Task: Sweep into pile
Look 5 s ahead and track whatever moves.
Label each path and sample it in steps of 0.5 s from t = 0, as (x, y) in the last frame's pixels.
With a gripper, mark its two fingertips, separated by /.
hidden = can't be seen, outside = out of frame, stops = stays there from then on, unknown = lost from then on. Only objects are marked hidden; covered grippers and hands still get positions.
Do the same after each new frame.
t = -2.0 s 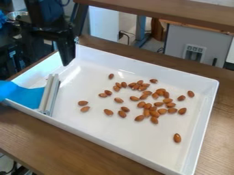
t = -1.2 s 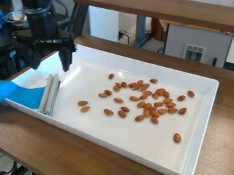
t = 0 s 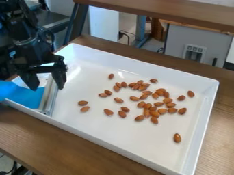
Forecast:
silver aluminium bar: (49, 95) (49, 95) (49, 95) (63, 96) (83, 95) (106, 95) (138, 98) (172, 103) (163, 106) (143, 109) (122, 111)
brown almonds: (144, 101) (144, 101) (144, 101) (144, 101) (146, 101) (148, 102) (161, 103) (179, 105) (183, 105) stops
black robot gripper: (34, 90)/(61, 90) (36, 96)/(62, 95) (42, 99)/(56, 99) (56, 99)/(71, 99) (77, 100)/(91, 100) (100, 100)/(114, 99) (132, 103)/(146, 102) (166, 108)/(181, 106) (156, 112)/(172, 108) (136, 115)/(151, 110) (115, 117)/(131, 111)

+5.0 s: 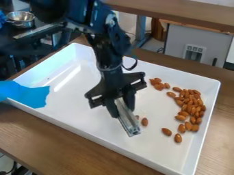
silver aluminium bar: (122, 111) (131, 121) (141, 115) (161, 112) (162, 95) (137, 73) (105, 61) (92, 70) (96, 73) (106, 78) (126, 83)
brown almonds: (182, 105) (182, 104) (178, 96) stops
white plastic tray: (121, 102) (121, 101) (118, 96) stops
black robot gripper: (115, 117)/(131, 111) (124, 126)/(139, 121) (134, 121)/(149, 114) (154, 118)/(168, 110) (155, 101)/(169, 95) (131, 81)/(145, 76) (98, 69)/(113, 67) (85, 73)/(100, 75) (89, 76)/(102, 79) (99, 80)/(112, 83) (119, 84)/(131, 88)

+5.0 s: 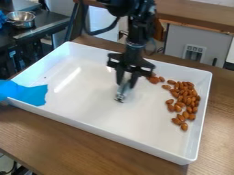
silver aluminium bar: (126, 83) (145, 86) (166, 91) (157, 86) (144, 92) (146, 116) (150, 118) (155, 112) (161, 103) (165, 98) (156, 103)
brown almonds: (180, 97) (182, 98) (186, 99) (186, 100) (185, 99) (185, 99) (185, 99) (185, 98) (185, 96) stops
black robot gripper: (119, 84)/(131, 88) (138, 88)/(151, 91) (158, 94)/(172, 97) (149, 90)/(165, 90) (136, 98)/(152, 95) (140, 122)/(155, 115) (147, 124)/(159, 115) (152, 119)/(163, 109) (159, 111)/(169, 101) (163, 105)/(172, 96) (155, 110)/(165, 101)

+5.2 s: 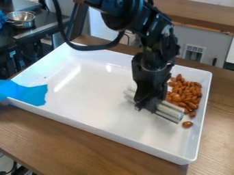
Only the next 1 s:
silver aluminium bar: (153, 105) (157, 106) (161, 96)
brown almonds: (184, 95) (184, 95) (183, 88)
white plastic tray: (118, 96) (118, 96) (115, 92)
black robot gripper: (152, 112)/(162, 103) (155, 113)/(164, 103) (159, 103)/(168, 93)

